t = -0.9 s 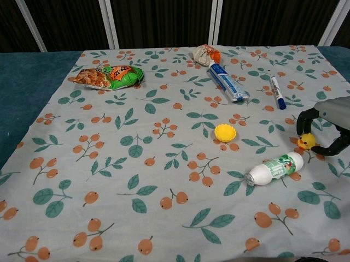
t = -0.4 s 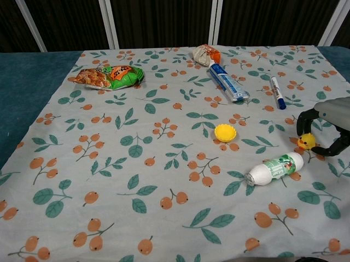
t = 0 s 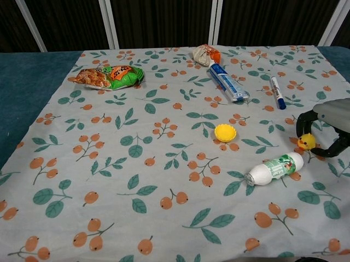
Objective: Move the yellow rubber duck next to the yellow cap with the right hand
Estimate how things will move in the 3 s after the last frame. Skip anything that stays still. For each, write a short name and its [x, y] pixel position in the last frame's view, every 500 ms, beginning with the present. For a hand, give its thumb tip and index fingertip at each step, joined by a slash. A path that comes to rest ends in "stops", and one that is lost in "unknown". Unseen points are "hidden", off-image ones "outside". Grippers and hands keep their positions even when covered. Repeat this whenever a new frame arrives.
yellow rubber duck: [306, 142] [304, 144] [279, 121] [242, 115] [236, 122] [229, 128] [226, 130]
right robot hand: [312, 150]/[299, 136] [307, 153]/[296, 138] [283, 130]/[271, 116] [246, 124]/[235, 111] [240, 130]/[230, 117] [237, 136]/[223, 120] [244, 133]/[223, 106]

